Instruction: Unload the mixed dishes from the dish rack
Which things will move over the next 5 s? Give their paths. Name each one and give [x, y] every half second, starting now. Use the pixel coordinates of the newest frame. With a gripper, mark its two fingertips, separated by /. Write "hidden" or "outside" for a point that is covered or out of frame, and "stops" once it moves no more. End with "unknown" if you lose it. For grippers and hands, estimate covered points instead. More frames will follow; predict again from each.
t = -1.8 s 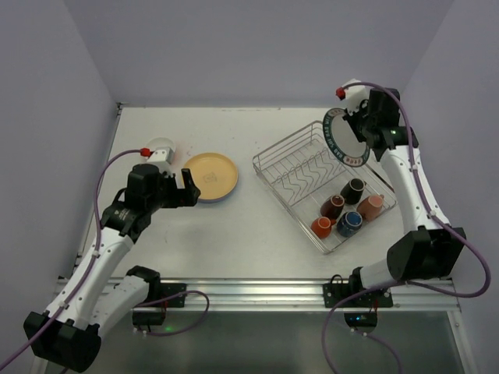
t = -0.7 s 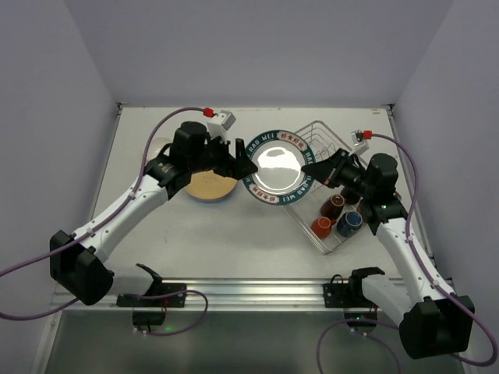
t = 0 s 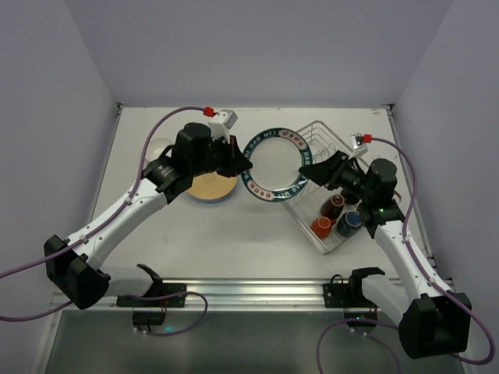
white plate with green lettered rim: [277, 164] [249, 167] [221, 170] [207, 175] stops
robot's left gripper: [250, 163]/[250, 163] [179, 153]/[179, 153] [180, 181]/[180, 181] [189, 184]/[192, 182] [179, 182]/[197, 170] [174, 174]/[198, 164] [152, 165]/[182, 160] [149, 189]/[179, 185] stops
robot's right gripper: [300, 170]/[304, 171] [304, 171]/[319, 171] [308, 184]/[326, 180] [307, 188]/[325, 183] [306, 190]/[324, 184] [313, 185]/[334, 184] [335, 177]/[361, 184] [323, 189]/[349, 199] [331, 196]/[347, 218] [320, 204]/[337, 227] [317, 212]/[332, 231]

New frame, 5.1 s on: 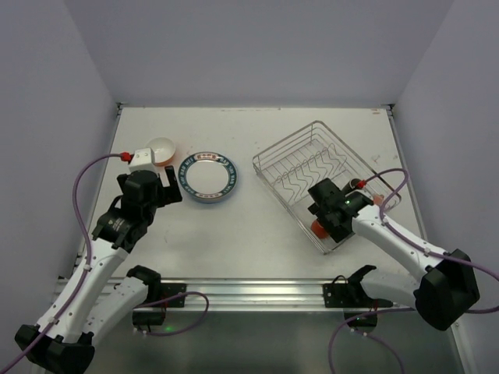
small orange mug: [321, 227] [321, 227] [321, 227] [320, 223] [320, 216] [320, 202] [289, 186] [280, 183] [278, 187] [274, 188] [258, 182]
robot's left gripper: [146, 190]/[175, 185] [144, 191]/[174, 185] [144, 191]/[174, 185] [144, 191]/[174, 185] [145, 191]/[175, 185] [164, 189]/[192, 188] [221, 183]/[230, 201] [264, 189]/[271, 217] [283, 200]/[283, 204] [285, 202]/[285, 205] [269, 190]/[270, 192]
robot's right gripper: [316, 213]/[332, 232] [316, 219]/[329, 234] [316, 219]/[328, 233] [316, 214]/[328, 228] [316, 208]/[329, 221] [319, 194]/[333, 204] [282, 181]/[290, 190] [275, 176]/[275, 188] [272, 184]/[271, 195] [275, 187]/[271, 198] [280, 182]/[283, 195]

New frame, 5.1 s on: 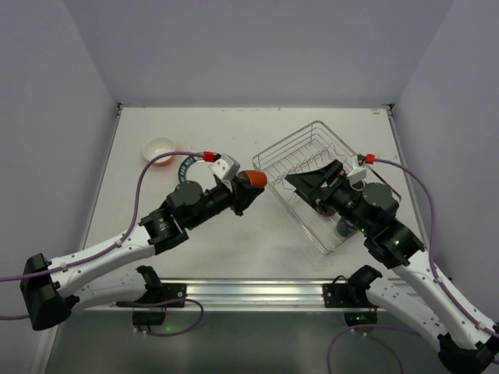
small orange mug: [253, 179] [244, 206] [239, 224] stops
robot's left gripper: [262, 186]/[264, 187] [245, 218]/[247, 219] [250, 229]/[251, 231] [240, 219]/[257, 230] [232, 189]/[258, 200] [178, 180]/[209, 183] [181, 198]/[209, 204] stops
robot's right gripper: [288, 177]/[296, 189] [320, 181]/[348, 186] [321, 200]/[351, 203] [321, 199]/[351, 203] [323, 194]/[351, 199] [320, 193]/[348, 199] [321, 187]/[346, 199] [322, 186]/[344, 199] [324, 191]/[344, 203] [320, 194]/[339, 205] [320, 196]/[337, 204]

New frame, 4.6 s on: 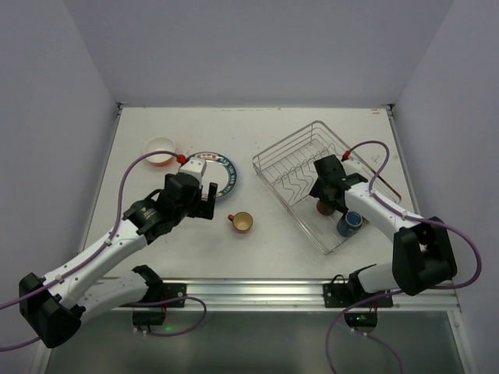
dark brown mug: [327, 204] [327, 198] [327, 193] [325, 188] [314, 187] [306, 192] [305, 194] [261, 198] [220, 207] [200, 215] [212, 216]
robot's left gripper: [185, 198]/[212, 204] [184, 198]/[212, 204] [184, 198]/[212, 204] [245, 185]/[262, 199] [293, 189]/[297, 213] [309, 206]/[307, 219] [309, 208]/[309, 209] [267, 203]/[267, 204] [210, 216]/[211, 216] [208, 223]/[209, 223] [220, 224]/[221, 224]
robot's right gripper: [319, 195]/[338, 205] [320, 196]/[336, 204] [321, 190]/[338, 198] [323, 180]/[340, 188] [314, 182]/[323, 185] [305, 191]/[309, 190] [303, 194]/[307, 190] [323, 180]/[342, 183] [329, 188]/[355, 194] [322, 189]/[349, 193] [322, 190]/[350, 193]

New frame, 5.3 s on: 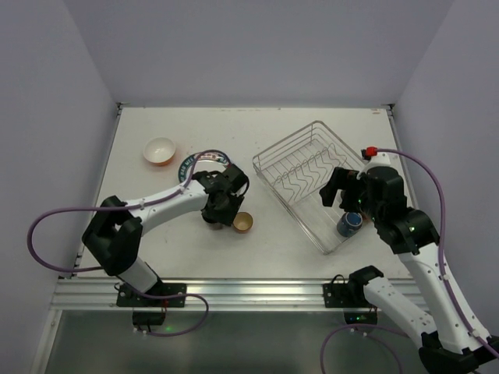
blue mug: [349, 224] [349, 224] [349, 224] [349, 224] [348, 223] [343, 221] [343, 221] [342, 219] [335, 202] [320, 198] [304, 197]
robot's left gripper: [215, 219]/[228, 225] [206, 188]/[234, 198] [173, 188]/[204, 194] [175, 189]/[205, 195] [177, 190]/[206, 196] [177, 190]/[207, 196] [176, 190]/[206, 196] [177, 190]/[207, 196] [199, 186]/[227, 194] [274, 190]/[283, 216] [293, 204]/[292, 225]
robot's right gripper: [322, 191]/[350, 194] [323, 190]/[351, 196] [342, 195]/[366, 212] [340, 203]/[363, 222] [340, 206]/[362, 224] [338, 210]/[354, 223] [335, 212]/[353, 225] [335, 213]/[350, 225] [331, 195]/[346, 208] [309, 186]/[312, 194] [300, 194]/[299, 200]

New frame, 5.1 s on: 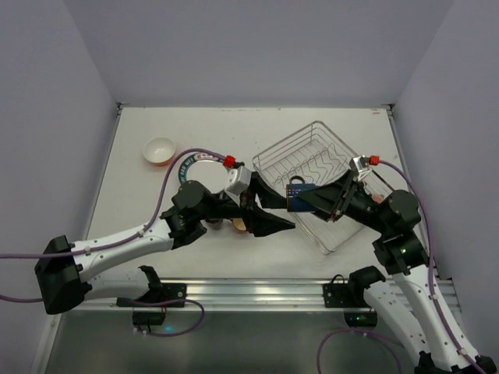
blue mug: [302, 196] [302, 201] [285, 192] [262, 185] hidden [177, 211] [181, 217] stops
robot's left gripper: [295, 207]/[295, 225] [301, 217]/[301, 217] [292, 206]/[292, 206] [221, 173]/[221, 173] [175, 192]/[175, 192] [185, 214]/[185, 214] [191, 219]/[192, 219] [183, 216]/[198, 217] [163, 187]/[192, 186] [152, 187]/[181, 185] [155, 188]/[184, 186]
robot's right gripper: [300, 195]/[297, 201] [299, 203]/[295, 207] [301, 197]/[305, 202] [319, 189]/[339, 197] [319, 192]/[344, 198] [320, 194]/[346, 198] [320, 195]/[346, 199] [318, 195]/[344, 199] [332, 186]/[358, 197] [345, 167]/[366, 186] [346, 168]/[364, 188]

